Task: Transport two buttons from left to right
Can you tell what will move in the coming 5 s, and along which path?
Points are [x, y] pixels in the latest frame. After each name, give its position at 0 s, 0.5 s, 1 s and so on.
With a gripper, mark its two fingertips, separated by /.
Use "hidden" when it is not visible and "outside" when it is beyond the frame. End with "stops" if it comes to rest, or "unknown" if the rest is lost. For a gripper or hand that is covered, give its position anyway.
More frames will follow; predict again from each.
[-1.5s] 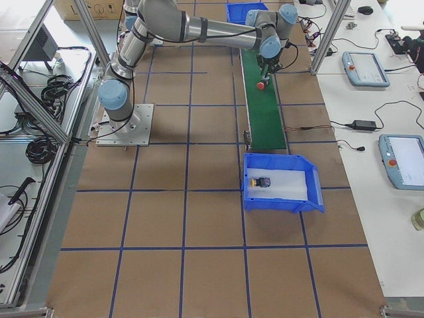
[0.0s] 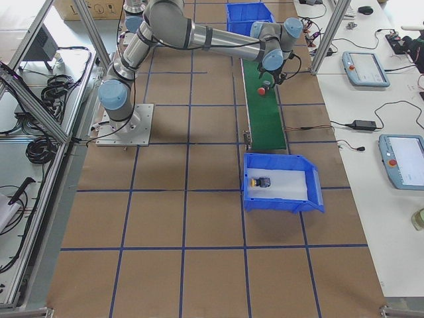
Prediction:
red-capped push button: [264, 88] [265, 90] [267, 92] [268, 93] [270, 116] [271, 139] [273, 162] [282, 176] [285, 183] stops
robot's right gripper: [260, 78]/[272, 86] [262, 80]/[274, 88] [270, 84]/[275, 87] [271, 84]/[277, 88] [276, 101]/[282, 105] [276, 131]/[281, 137] [282, 154]/[286, 161] [294, 170]/[299, 177] [294, 177]/[298, 184] stops

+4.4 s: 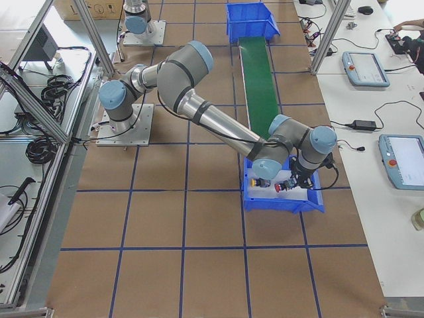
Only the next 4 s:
robot's right gripper: [293, 178]/[297, 185] [293, 179]/[297, 186] [293, 177]/[299, 186] [297, 163]/[305, 174] [303, 106]/[314, 117] [289, 62]/[298, 73] [259, 44]/[264, 56] [240, 38]/[244, 50] [235, 34]/[239, 46]

